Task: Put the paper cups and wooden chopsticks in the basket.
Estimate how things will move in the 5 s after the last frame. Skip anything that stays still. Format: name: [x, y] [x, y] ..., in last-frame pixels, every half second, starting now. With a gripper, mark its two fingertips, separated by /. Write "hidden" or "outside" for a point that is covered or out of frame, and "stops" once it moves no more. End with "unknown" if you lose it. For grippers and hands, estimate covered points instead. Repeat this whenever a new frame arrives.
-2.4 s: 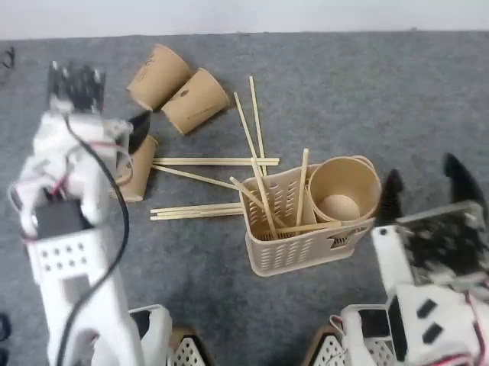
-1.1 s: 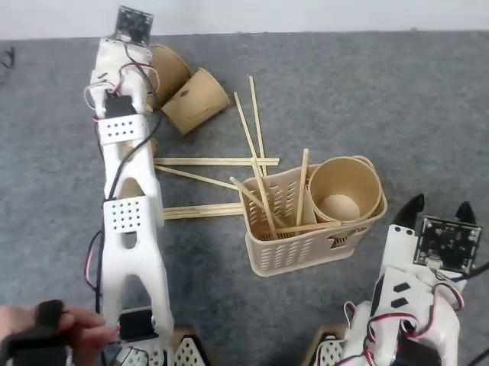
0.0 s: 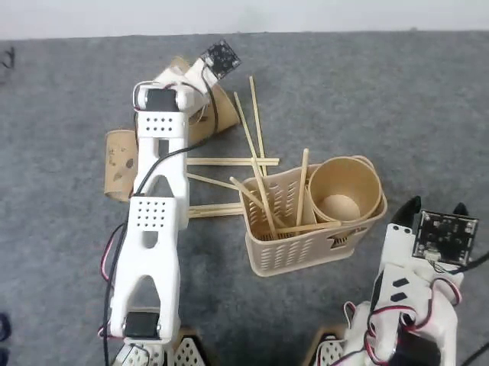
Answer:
brown paper cup: [175, 85] [174, 90] [175, 89] [182, 98] [188, 109] [185, 104] stops
brown paper cup: [207, 117] [214, 127] [211, 121] [213, 125] [219, 135] [215, 130] stops
left gripper: [167, 98]/[183, 112] [145, 84]/[162, 98] [144, 88]/[159, 102] [159, 101]/[173, 114] [158, 98]/[171, 109] [97, 77]/[109, 88] [105, 127]/[115, 136] [113, 129]/[119, 142] [121, 131]/[123, 148] [118, 133]/[120, 150] [115, 131]/[117, 147]
right gripper: [419, 196]/[461, 202] [419, 196]/[461, 202] [419, 196]/[461, 202] [419, 196]/[461, 202] [419, 196]/[461, 202] [419, 196]/[461, 202] [419, 196]/[461, 202] [419, 196]/[461, 202] [419, 196]/[461, 202] [415, 196]/[457, 201] [411, 195]/[452, 200]

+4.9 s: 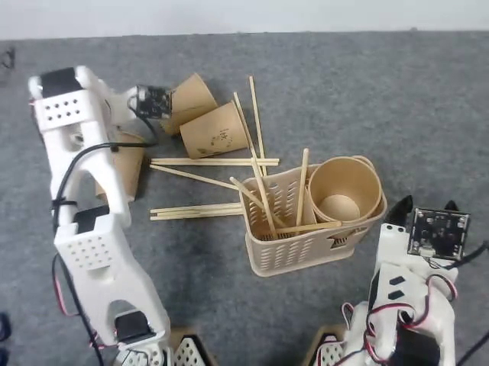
brown paper cup: [119, 165] [125, 165] [118, 170] [117, 179] [115, 191] [112, 202] [112, 202] [112, 202] [107, 198] [107, 178] [140, 135]
left gripper: [115, 134]/[116, 151] [115, 118]/[120, 133] [116, 135]/[118, 150] [104, 144]/[106, 155] [91, 153]/[93, 165] [78, 163]/[81, 176] [84, 190]/[98, 201] [88, 201]/[98, 207] [83, 184]/[90, 188] [81, 168]/[87, 170] [128, 121]/[132, 129]

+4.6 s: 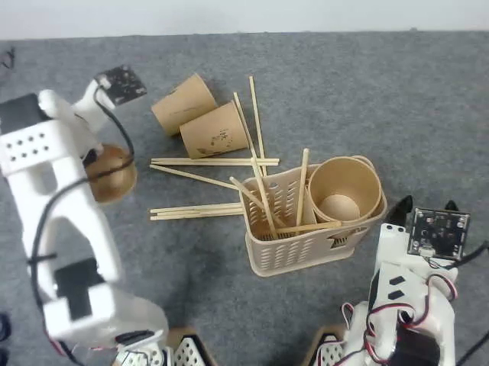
brown paper cup: [108, 174] [147, 125] [204, 151] [315, 162] [379, 176] [363, 173] [359, 181] [345, 191] stops
left gripper: [81, 165]/[87, 167] [140, 111]/[143, 120] [175, 125]/[179, 138] [295, 124]/[297, 134] [355, 158]/[360, 166] [329, 177]/[334, 182] [321, 183]/[350, 197] [264, 78]/[326, 100] [97, 59]/[168, 66] [131, 80]/[181, 91] [182, 67]/[229, 65]
right gripper: [411, 195]/[452, 200] [410, 202]/[453, 204] [451, 226]/[479, 232] [453, 226]/[478, 232] [453, 226]/[478, 232] [453, 226]/[478, 232] [453, 226]/[478, 232] [453, 226]/[478, 232] [425, 207]/[436, 202] [406, 206]/[423, 204] [404, 204]/[421, 203]

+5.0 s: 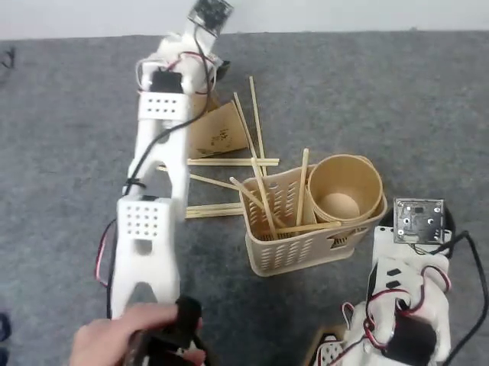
brown paper cup: [185, 104] [157, 112] [128, 119] [100, 126] [97, 125] [95, 125] [95, 125] [97, 130] stops
left gripper: [182, 67]/[229, 65] [148, 85]/[183, 87] [114, 103]/[138, 109] [80, 121]/[92, 131] [65, 113]/[84, 114] [54, 110]/[80, 104] [60, 127]/[88, 122] [61, 126]/[73, 124] [59, 109]/[70, 108] [61, 123]/[91, 119] [59, 127]/[87, 119]

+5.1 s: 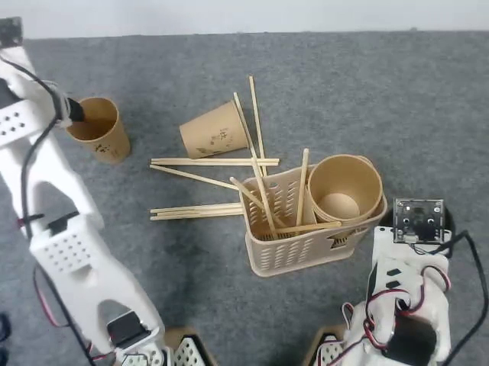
brown paper cup: [99, 129] [99, 129] [99, 128] [102, 121] [120, 85] [179, 89] [249, 112] [319, 138] [371, 162] [355, 181] [355, 193]
left gripper: [59, 127]/[85, 118] [64, 126]/[83, 120] [69, 126]/[80, 123] [76, 119]/[82, 117] [92, 82]/[98, 81] [135, 66]/[146, 65] [206, 94]/[216, 95] [283, 133]/[291, 135] [339, 168]/[346, 171] [321, 187]/[335, 194] [300, 182]/[349, 207]
right gripper: [404, 204]/[421, 203] [404, 204]/[421, 203] [404, 204]/[421, 203] [404, 204]/[421, 203] [403, 204]/[420, 203] [447, 220]/[459, 221] [461, 226]/[472, 227] [465, 229]/[475, 230] [468, 231]/[478, 233] [467, 230]/[477, 232] [465, 225]/[475, 226]

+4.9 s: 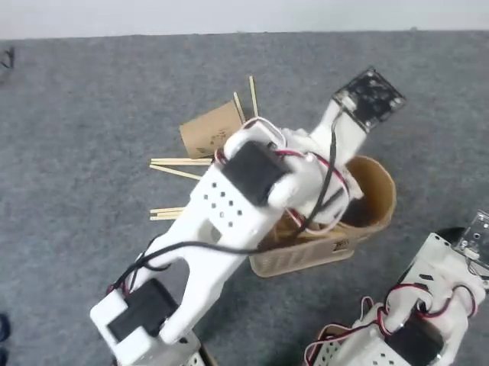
brown paper cup: [356, 194] [349, 190] [345, 188] [345, 188] [345, 188] [345, 189] [345, 189] [347, 189] [349, 188] [385, 166] [390, 166]
brown paper cup: [355, 197] [348, 193] [345, 191] [345, 191] [345, 191] [345, 192] [345, 192] [347, 192] [349, 191] [384, 169] [390, 170]
brown paper cup: [353, 199] [347, 196] [344, 194] [344, 194] [344, 194] [344, 194] [344, 194] [346, 194] [348, 193] [383, 172] [389, 173]
beige plastic basket: [316, 220] [313, 218] [312, 216] [312, 216] [312, 216] [312, 216] [312, 217] [313, 217] [315, 215] [349, 194] [355, 193]
wooden chopstick: hidden hidden [302, 194] [302, 194] [302, 194] [301, 194] [299, 195] [300, 194] [303, 192] [341, 168] [348, 167]
wooden chopstick: [267, 205] [266, 202] [265, 201] [265, 201] [265, 201] [265, 201] [265, 202] [266, 201] [268, 199] [305, 169] [313, 168]
wooden chopstick: hidden hidden [262, 206] [262, 206] [262, 206] [262, 206] [262, 207] [263, 206] [265, 205] [302, 172] [310, 174]
wooden chopstick: [304, 236] [302, 231] [300, 229] [300, 229] [300, 229] [301, 229] [301, 229] [303, 229] [305, 227] [338, 202] [346, 201]
wooden chopstick: [215, 207] [215, 207] [215, 207] [215, 207] [215, 207] [215, 207] [215, 207] [215, 207] [215, 207] [226, 204] [228, 204]
wooden chopstick: [221, 211] [221, 211] [221, 211] [221, 211] [221, 211] [221, 211] [221, 211] [221, 211] [221, 211] [230, 210] [232, 210]
wooden chopstick: [215, 215] [215, 215] [215, 215] [215, 215] [215, 215] [215, 215] [215, 215] [215, 215] [215, 215] [224, 217] [226, 217]
left gripper: [319, 194]/[364, 217] [224, 131]/[289, 165] [162, 108]/[238, 142] [148, 146]/[224, 162] [134, 185]/[211, 182] [136, 194]/[209, 189] [143, 196]/[210, 192] [140, 199]/[202, 194] [132, 202]/[187, 194] stops
right gripper: [465, 228]/[475, 230] [462, 212]/[473, 210] [448, 199]/[460, 196] [416, 193]/[430, 188] [384, 187]/[400, 181] [381, 183]/[401, 178] [384, 181]/[409, 177] [381, 183]/[404, 180] [374, 187]/[389, 186] [406, 171]/[418, 172] [403, 173]/[420, 175]

